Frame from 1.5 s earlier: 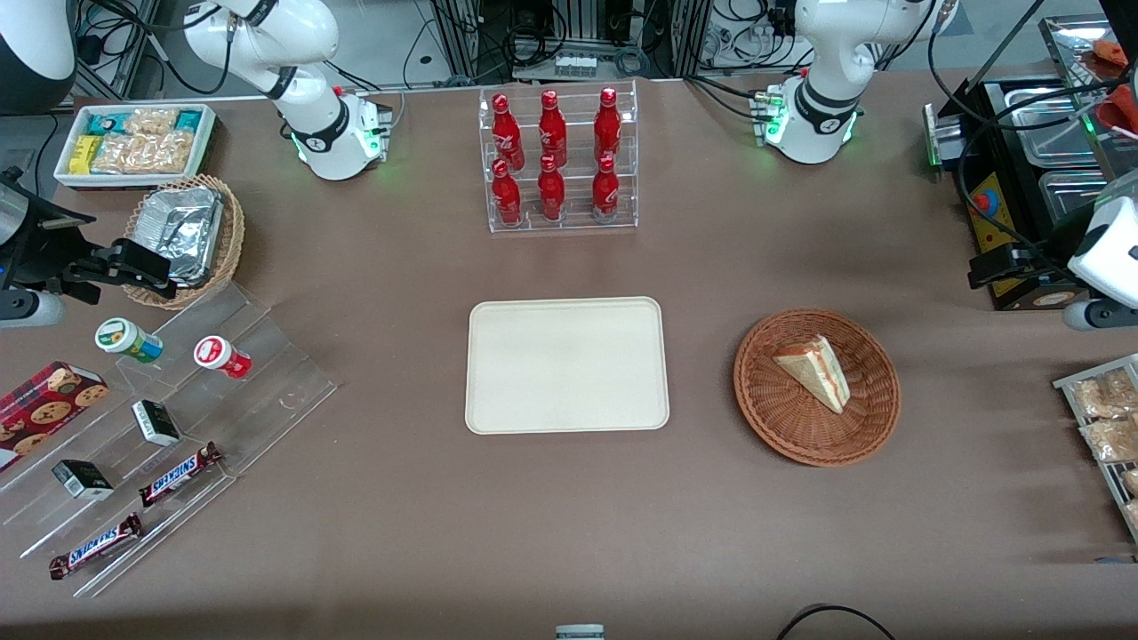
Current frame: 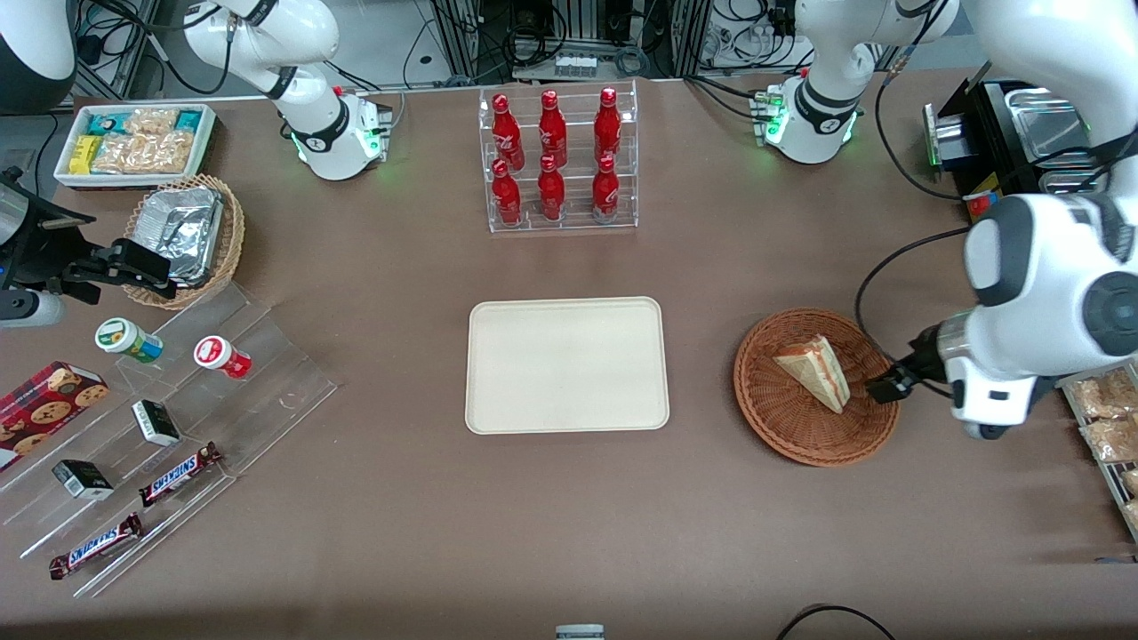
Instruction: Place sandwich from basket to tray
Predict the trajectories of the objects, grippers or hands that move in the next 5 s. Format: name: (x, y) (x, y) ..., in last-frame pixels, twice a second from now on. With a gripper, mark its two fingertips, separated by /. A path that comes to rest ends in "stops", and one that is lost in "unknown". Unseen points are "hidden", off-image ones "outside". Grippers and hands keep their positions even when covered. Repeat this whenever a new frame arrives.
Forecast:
gripper: (871, 386)/(912, 349) (822, 394)/(857, 356) (808, 394)/(841, 357) (808, 390)/(841, 353) (808, 381)/(839, 345) (791, 376)/(820, 340) (791, 375)/(819, 339) (796, 376)/(824, 340) (799, 375)/(827, 342) (807, 365)/(815, 355) (828, 357)/(835, 350)

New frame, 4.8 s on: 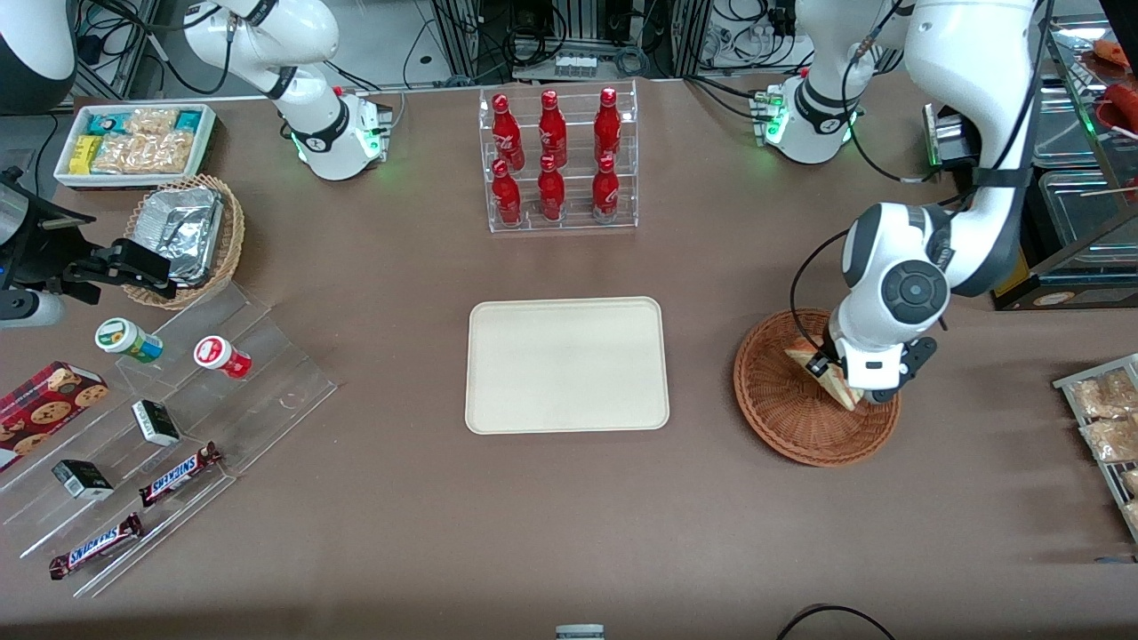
triangular sandwich: (827, 372) (755, 380) (682, 389) (619, 393) (593, 377) (578, 366) stops
gripper: (822, 358)/(828, 351) (799, 351)/(807, 344) (683, 357)/(692, 352) (609, 370)/(618, 367) (585, 353)/(595, 351) (575, 346)/(582, 345) (561, 349)/(592, 345) (569, 320)/(624, 310) (717, 261)/(784, 240) (870, 190)/(944, 174) (959, 180)/(1034, 168)

